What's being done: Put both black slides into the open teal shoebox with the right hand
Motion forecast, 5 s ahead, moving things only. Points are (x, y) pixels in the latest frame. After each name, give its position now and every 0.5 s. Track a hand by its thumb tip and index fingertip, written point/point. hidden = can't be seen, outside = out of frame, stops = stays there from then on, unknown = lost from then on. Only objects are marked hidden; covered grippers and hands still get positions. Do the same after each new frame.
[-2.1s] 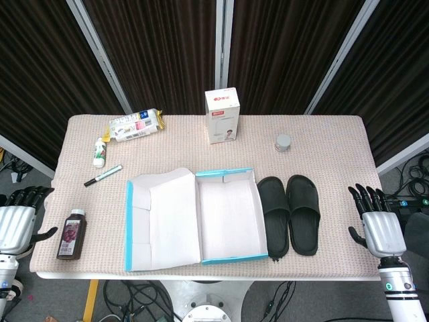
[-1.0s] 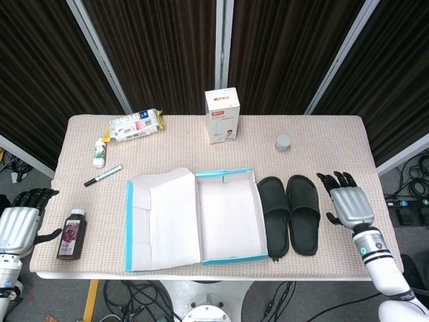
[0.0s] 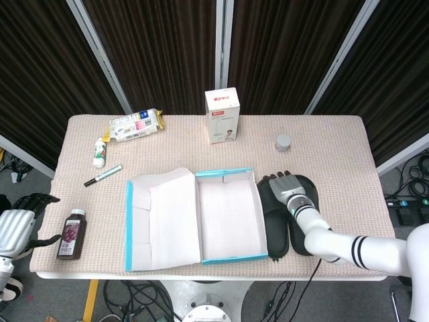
black slide sandal: (273, 217) (273, 217) (274, 217) (274, 217) (276, 212) (282, 199) (262, 199) (236, 206) (221, 209) (215, 210) (208, 211)
right robot hand: (273, 204)/(263, 178) (271, 205)/(260, 176) (270, 207)/(258, 180) (271, 206)/(260, 176) (277, 202)/(265, 168) (289, 193)/(274, 154) (274, 194)/(258, 155) (250, 202)/(235, 163) (236, 206)/(221, 167) (229, 206)/(215, 170) (222, 206)/(207, 173)

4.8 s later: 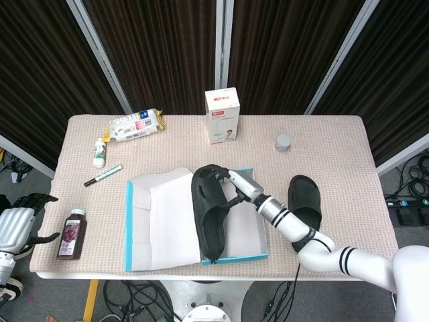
left robot hand: (58, 234)/(58, 199) (57, 232)/(56, 198) (58, 232)/(57, 197) (59, 232)/(58, 198) (60, 232)/(59, 198) (60, 233)/(60, 199) (60, 233)/(60, 199) (61, 233)/(61, 199) (62, 233)/(62, 199) (63, 231)/(64, 197) (65, 230)/(66, 196)
right robot hand: (225, 207)/(210, 172) (219, 206)/(202, 174) (220, 209)/(202, 178) (221, 212)/(205, 182) (223, 215)/(207, 183) (225, 215)/(209, 182) (226, 214)/(211, 181) (226, 215)/(211, 181) (226, 217)/(208, 178) (235, 210)/(217, 169) (262, 200)/(246, 157)

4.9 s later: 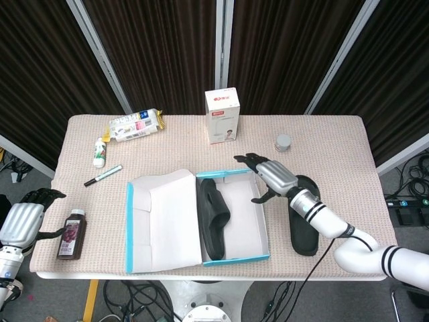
black slide sandal: (304, 215) (304, 215) (304, 215) (304, 215) (304, 215) (304, 215) (303, 214) (300, 205) (288, 193) (265, 191) (250, 204)
left robot hand: (65, 229)/(66, 196) (66, 230)/(67, 197) (68, 233)/(69, 199) (69, 235)/(71, 201) (70, 233)/(71, 201) (69, 235)/(71, 201) (69, 235)/(71, 202) (71, 235)/(73, 201) stops
right robot hand: (252, 201)/(235, 157) (300, 199)/(292, 156) (303, 202)/(299, 166) (305, 206)/(303, 174) (303, 208)/(295, 175) (303, 208)/(296, 177) (303, 208)/(297, 178) (303, 200)/(296, 169) (296, 189)/(285, 155) (276, 187)/(263, 149) (262, 200)/(245, 165)

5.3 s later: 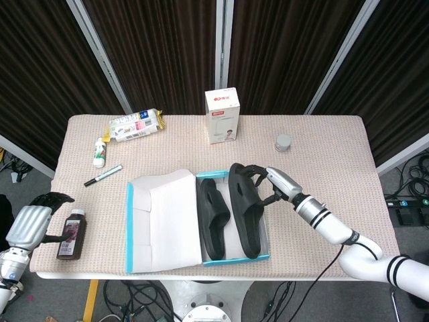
black slide sandal: (246, 209) (245, 213) (243, 213) (242, 213) (240, 214) (239, 216) stops
left robot hand: (72, 234)/(74, 201) (72, 234)/(74, 201) (72, 233)/(74, 200) (73, 234)/(75, 201) (73, 234)/(75, 201) (73, 234)/(75, 201) (73, 234)/(75, 201) (73, 234)/(75, 200) (74, 232)/(76, 199) (74, 228)/(74, 195) (70, 224)/(69, 190)
right robot hand: (258, 205)/(241, 171) (257, 207)/(239, 174) (255, 207)/(237, 175) (255, 207)/(234, 177) (251, 207)/(231, 179) (251, 210)/(230, 182) (250, 213)/(230, 181) (248, 215)/(231, 176) (253, 207)/(239, 163) (287, 193)/(279, 146) (339, 209)/(336, 164)

